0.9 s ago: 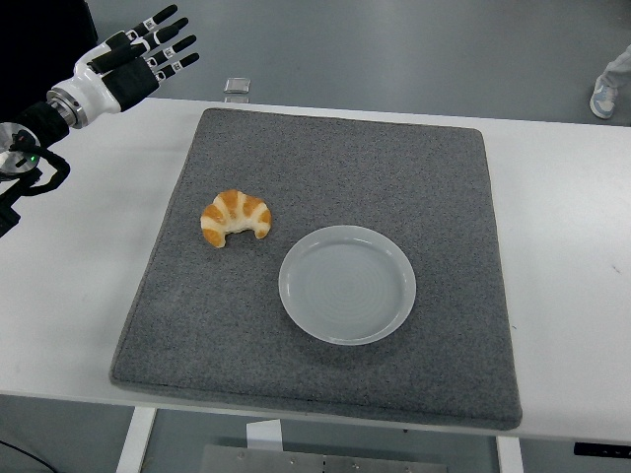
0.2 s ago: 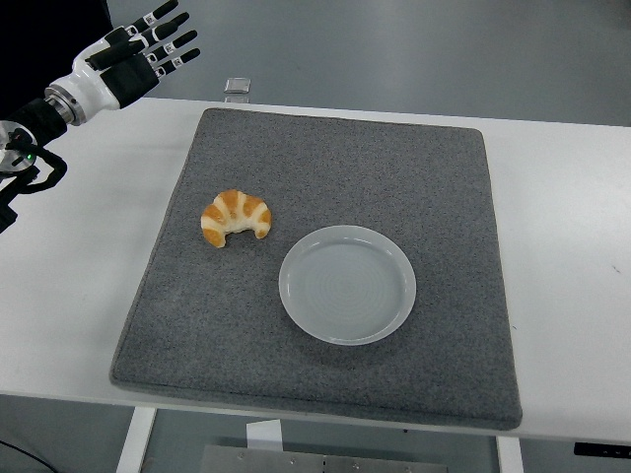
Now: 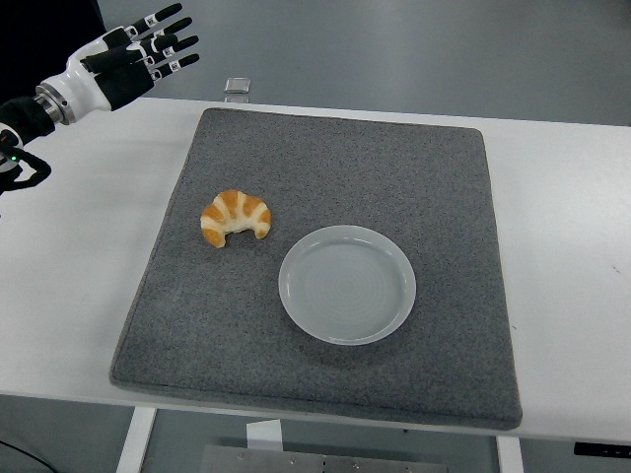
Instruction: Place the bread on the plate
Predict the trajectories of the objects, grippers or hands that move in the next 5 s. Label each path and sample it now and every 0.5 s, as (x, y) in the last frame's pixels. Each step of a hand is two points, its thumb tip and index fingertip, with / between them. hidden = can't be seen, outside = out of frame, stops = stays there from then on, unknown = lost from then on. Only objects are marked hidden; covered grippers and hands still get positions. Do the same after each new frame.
croissant: (236, 216) (236, 216) (236, 216) (236, 216) (236, 216) (236, 216) (237, 218) (237, 218) (235, 215) (223, 192) (214, 95)
black and white robot hand: (176, 39)/(180, 6) (184, 73)/(198, 13) (184, 112)/(213, 36) (195, 169)/(231, 92) (219, 213)/(252, 139) (237, 237)/(268, 168) (243, 241)/(273, 176) (244, 238)/(270, 201) (248, 229)/(269, 206) (234, 206)/(257, 184) (228, 113)/(254, 88)

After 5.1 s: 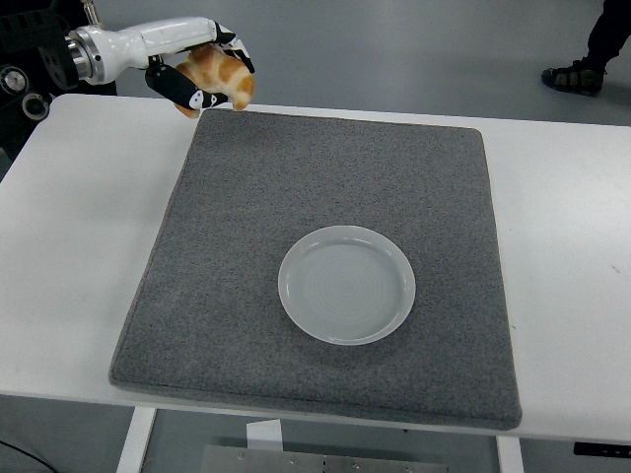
croissant: (213, 79) (261, 54) (324, 85) (330, 177) (338, 243) (341, 270) (339, 275) (337, 269) stops
black and white robot hand: (227, 98)/(253, 71) (275, 78)/(309, 51) (336, 110)/(376, 86) (339, 198)/(379, 184) (345, 260)/(382, 250) (346, 285)/(380, 274) (344, 289)/(378, 278) (330, 297)/(394, 259) (334, 265)/(402, 205) (311, 164)/(367, 75) (229, 66)/(253, 9)

